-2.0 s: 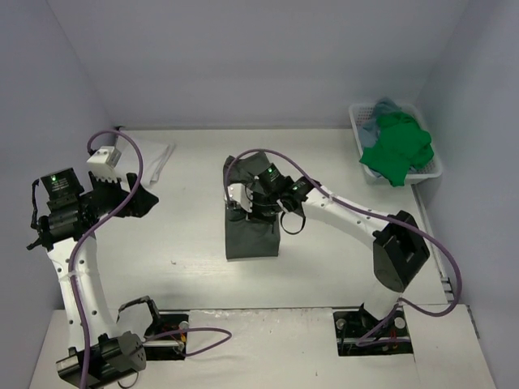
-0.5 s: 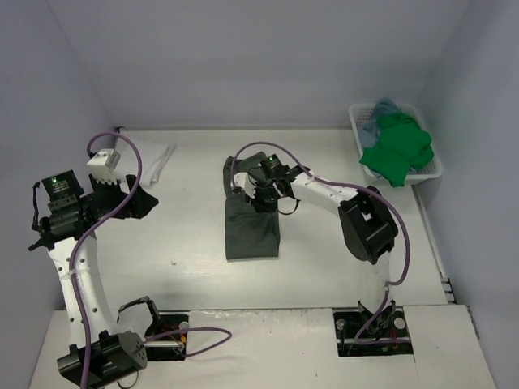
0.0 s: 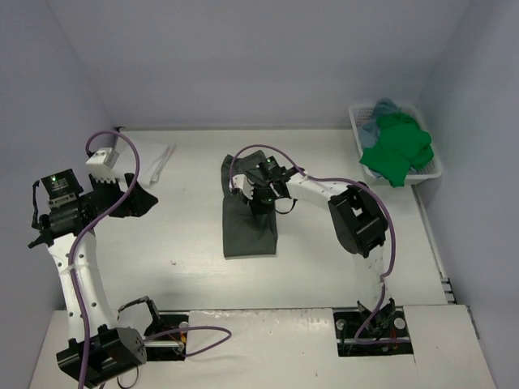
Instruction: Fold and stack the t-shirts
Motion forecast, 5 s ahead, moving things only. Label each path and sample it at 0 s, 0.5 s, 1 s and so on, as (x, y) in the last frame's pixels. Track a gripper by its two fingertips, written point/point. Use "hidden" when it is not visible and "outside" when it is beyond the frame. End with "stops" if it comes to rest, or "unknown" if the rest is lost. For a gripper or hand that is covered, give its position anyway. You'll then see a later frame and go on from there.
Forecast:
dark gray t-shirt: (249, 206) (251, 203) (250, 203) (250, 202) (249, 202) (249, 202) (250, 199) (256, 207) (259, 218) stops
robot's left gripper: (136, 199)/(156, 199) (136, 198)/(156, 199) (135, 198)/(155, 199) (134, 198)/(155, 200) (134, 200)/(155, 201) (134, 200)/(155, 201) (134, 200)/(154, 201) (135, 200)/(155, 200) (161, 190)/(172, 190) (211, 181)/(213, 182) (251, 198)/(251, 198)
robot's right gripper: (254, 217)/(254, 217) (257, 210)/(259, 202) (259, 222)/(262, 211) (265, 257)/(266, 242) (261, 262)/(261, 246) (248, 254)/(249, 238) (245, 243)/(245, 241) (260, 255)/(260, 255) (262, 257)/(262, 257) (258, 245)/(258, 245) (262, 240)/(262, 240)

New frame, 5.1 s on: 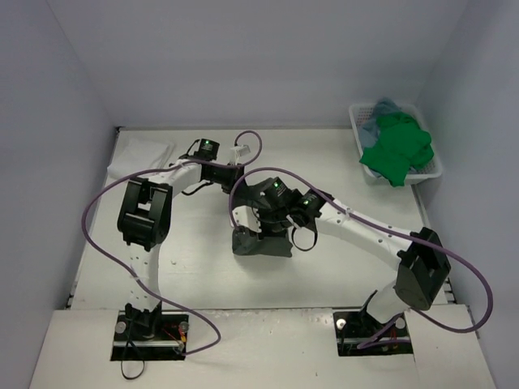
dark gray t-shirt: (259, 221) (259, 217) (259, 215) (257, 208) (258, 207) (258, 207) (258, 208) (258, 208) (261, 208) (263, 207) (266, 207)
robot's left gripper: (254, 198)/(254, 198) (257, 199)/(257, 199) (266, 205)/(266, 205) (265, 207)/(265, 207) (268, 202)/(268, 202) (250, 184)/(250, 184) (239, 186)/(239, 186) (245, 191)/(245, 191) (249, 201)/(249, 201) stops
robot's right gripper: (263, 238)/(263, 238) (264, 218)/(264, 218) (262, 211)/(262, 211) (259, 204)/(259, 204) (260, 202)/(260, 202) (260, 202)/(260, 202) (260, 203)/(260, 203) (260, 203)/(260, 203) (259, 196)/(259, 196) (258, 191)/(258, 191) (256, 196)/(257, 192)

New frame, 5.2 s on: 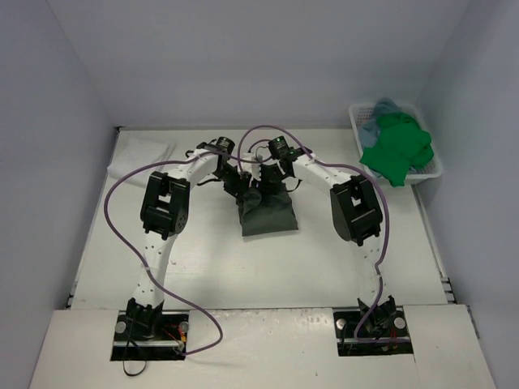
robot's left gripper: (250, 205)/(250, 205) (250, 204)/(250, 204) (223, 187)/(226, 188) (220, 175)/(223, 176) (236, 193)/(237, 194) (235, 189)/(235, 189) (236, 188)/(236, 188) (234, 206)/(235, 206) (234, 210)/(239, 208) (236, 215)/(242, 211) (239, 214)/(246, 209)
robot's right gripper: (261, 196)/(262, 192) (260, 195)/(261, 191) (260, 191)/(262, 186) (264, 182)/(267, 177) (272, 180)/(272, 180) (272, 203)/(272, 203) (274, 200)/(277, 197) (272, 187)/(272, 187) (257, 213)/(257, 213) stops

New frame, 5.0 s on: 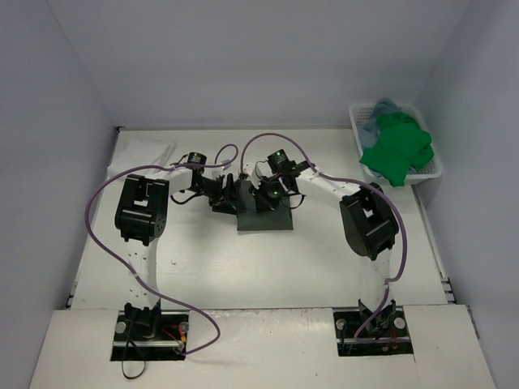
dark gray t-shirt: (264, 205) (264, 205) (265, 205) (266, 205) (267, 206) (269, 206) (254, 195) (239, 190) (217, 185) (200, 182) (180, 174)
robot's left gripper: (239, 214)/(246, 209) (240, 213)/(247, 209) (241, 213)/(247, 208) (244, 212)/(251, 207) (256, 217)/(262, 212) (261, 218)/(262, 218) (248, 202)/(249, 202) (230, 201)/(231, 201) (204, 188)/(204, 188) (190, 187)/(191, 187) (166, 177)/(166, 177)
robot's right gripper: (258, 213)/(258, 213) (259, 211)/(259, 211) (263, 203)/(263, 203) (265, 215)/(265, 215) (265, 215)/(265, 215) (266, 215)/(266, 215) (276, 210)/(276, 210) (290, 196)/(290, 196) (291, 201)/(291, 201) stops

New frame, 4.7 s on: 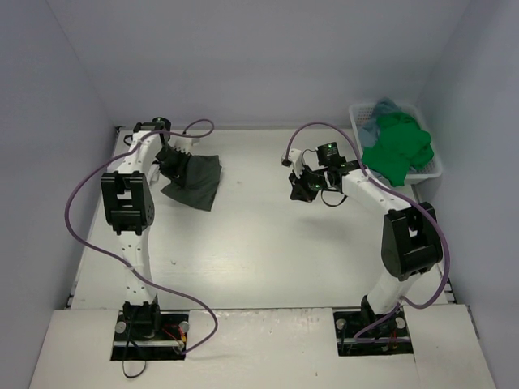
dark gray t-shirt: (195, 182) (175, 171) (169, 165) (158, 161) (154, 156) (148, 153) (141, 155) (137, 153) (136, 150) stops
robot's left gripper: (182, 186)/(182, 186) (164, 172)/(164, 172) (158, 167)/(158, 167) (143, 161)/(143, 162) (141, 160)/(141, 160) (136, 152)/(136, 152) (126, 155)/(126, 155) (125, 165)/(126, 165) (122, 156)/(122, 156) (113, 150)/(129, 154) (106, 146)/(122, 150)

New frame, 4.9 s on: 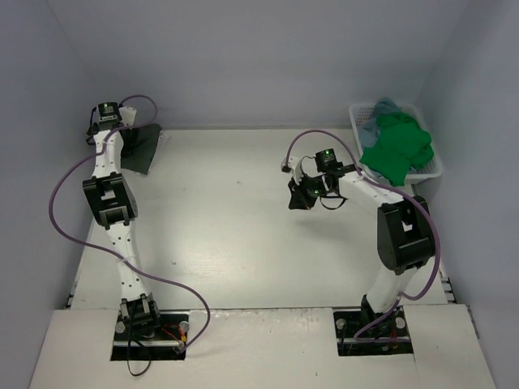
dark gray t-shirt: (135, 149) (135, 149) (135, 149) (135, 149) (133, 148) (131, 148) (132, 148) (140, 156) (147, 161) stops
folded white t-shirt: (139, 154) (139, 154) (139, 154) (139, 154) (138, 153) (137, 152) (138, 153) (145, 160) (151, 165) stops
robot's left gripper: (109, 149)/(125, 153) (97, 128)/(115, 132) (106, 124)/(120, 128) (122, 134)/(127, 136) (121, 131)/(127, 133) (122, 135)/(127, 136) (124, 137)/(129, 139) (134, 146)/(138, 148) (133, 141)/(150, 146) (121, 126)/(139, 132) (143, 132)/(146, 133)

